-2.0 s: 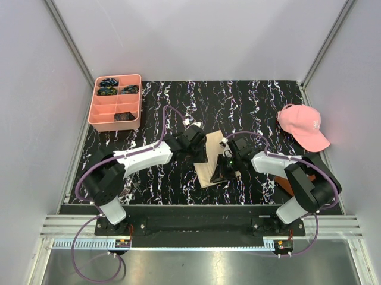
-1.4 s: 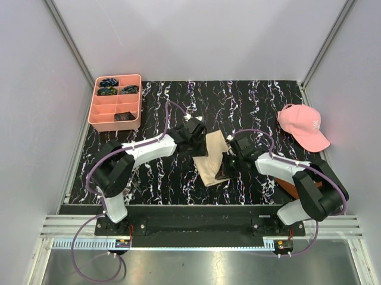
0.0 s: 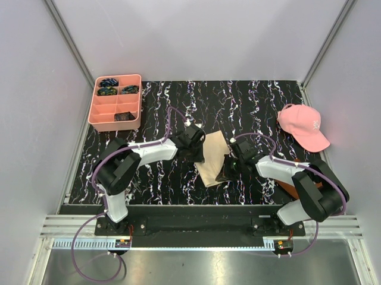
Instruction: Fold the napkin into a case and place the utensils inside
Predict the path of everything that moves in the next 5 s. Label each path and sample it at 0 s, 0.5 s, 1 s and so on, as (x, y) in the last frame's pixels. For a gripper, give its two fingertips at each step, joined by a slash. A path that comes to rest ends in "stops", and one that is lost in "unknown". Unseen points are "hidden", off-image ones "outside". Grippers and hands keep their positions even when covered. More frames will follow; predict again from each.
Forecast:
beige napkin: (215, 160) (215, 160) (215, 160) (216, 160) (216, 161) (212, 163) (209, 168) (206, 168) (204, 167) stops
robot's left gripper: (203, 161)/(204, 161) (203, 163)/(203, 163) (204, 163)/(204, 163) (203, 163)/(203, 163) (201, 161)/(203, 161) (195, 149)/(198, 149) (196, 158)/(207, 160) (213, 176)/(225, 180) (211, 179)/(227, 185) (215, 184)/(226, 189) (216, 185)/(216, 185)
robot's right gripper: (217, 180)/(217, 180) (209, 167)/(212, 167) (201, 176)/(201, 176) (205, 190)/(205, 190) (212, 173)/(212, 173) (208, 177)/(208, 177) (218, 155)/(229, 161) (226, 174)/(235, 179) (215, 175)/(224, 181) (230, 169)/(240, 177) (224, 166)/(236, 175)

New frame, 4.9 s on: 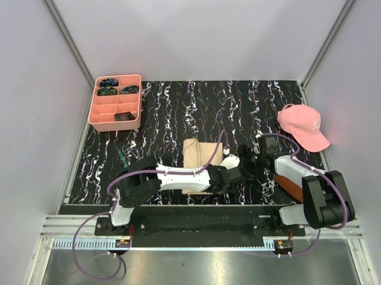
beige napkin: (202, 167) (201, 167) (199, 168) (199, 169) (200, 172) (200, 172) (197, 173) (194, 171) (194, 170) stops
robot's left gripper: (218, 186)/(218, 186) (210, 179)/(210, 179) (208, 181)/(208, 181) (207, 183)/(207, 183) (208, 177)/(214, 179) (193, 153)/(193, 153) (199, 153)/(199, 153) (201, 153)/(201, 153) (197, 156)/(197, 156) (189, 160)/(189, 160) (191, 159)/(191, 159)
robot's right gripper: (226, 167)/(238, 176) (215, 162)/(225, 171) (213, 156)/(220, 162) (215, 153)/(220, 157) (219, 156)/(219, 156) (219, 157)/(219, 157) (212, 155)/(212, 155) (201, 146)/(201, 146) (200, 147)/(200, 147) (199, 147)/(199, 147) (192, 149)/(192, 149)

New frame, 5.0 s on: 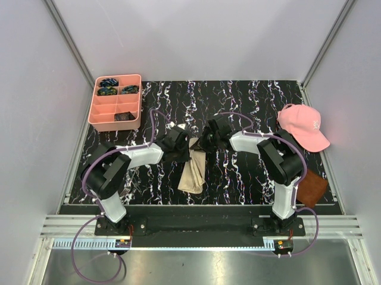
robot's left gripper: (191, 159)/(191, 159) (183, 156)/(192, 155) (186, 162)/(200, 161) (184, 168)/(189, 168) (186, 168)/(188, 168) (187, 166)/(188, 166) (183, 164)/(195, 164) (177, 177)/(191, 178) (183, 180)/(185, 180) (190, 187)/(198, 186) (180, 178)/(188, 176)
robot's right gripper: (192, 149)/(192, 149) (193, 150)/(193, 150) (193, 149)/(193, 149) (190, 147)/(195, 150) (189, 150)/(199, 154) (195, 158)/(197, 158) (194, 154)/(195, 154) (194, 152)/(195, 153) (193, 152)/(195, 153) (192, 152)/(198, 153) (193, 148)/(198, 149)

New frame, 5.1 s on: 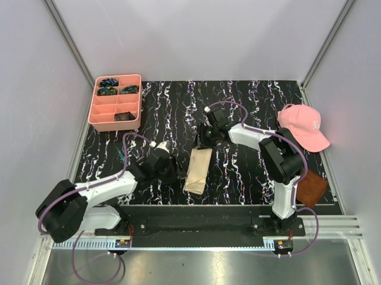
beige napkin: (198, 170) (199, 170) (204, 170) (204, 170) (204, 169) (206, 172) (207, 174) stops
robot's left gripper: (179, 177)/(186, 175) (181, 178)/(187, 176) (197, 186)/(199, 186) (172, 162)/(175, 161) (171, 162)/(176, 160) (185, 149)/(189, 148) (193, 152)/(196, 153) (193, 153)/(195, 153) (191, 154)/(195, 154) (194, 152)/(194, 152) (195, 150)/(195, 150)
robot's right gripper: (193, 147)/(198, 148) (193, 146)/(199, 147) (191, 148)/(196, 148) (191, 149)/(196, 149) (194, 150)/(194, 150) (198, 150)/(198, 150) (201, 153)/(201, 153) (198, 148)/(198, 148) (198, 149)/(198, 149) (198, 149)/(198, 149) (200, 154)/(200, 154)

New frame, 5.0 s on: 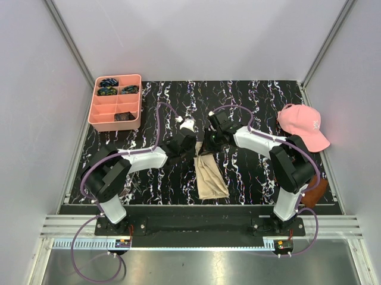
robot's left gripper: (195, 150)/(195, 150) (194, 150)/(195, 150) (193, 149)/(197, 150) (194, 150)/(196, 150) (195, 148)/(195, 148) (195, 150)/(195, 150) (194, 149)/(194, 149) (192, 149)/(192, 149) (189, 148)/(190, 148) (188, 146)/(191, 146) (188, 145)/(188, 145)
robot's right gripper: (200, 154)/(200, 154) (201, 156)/(201, 156) (202, 153)/(202, 153) (202, 154)/(202, 154) (200, 155)/(200, 155) (198, 153)/(198, 153) (197, 150)/(197, 150) (193, 150)/(193, 150) (191, 150)/(192, 150) stops

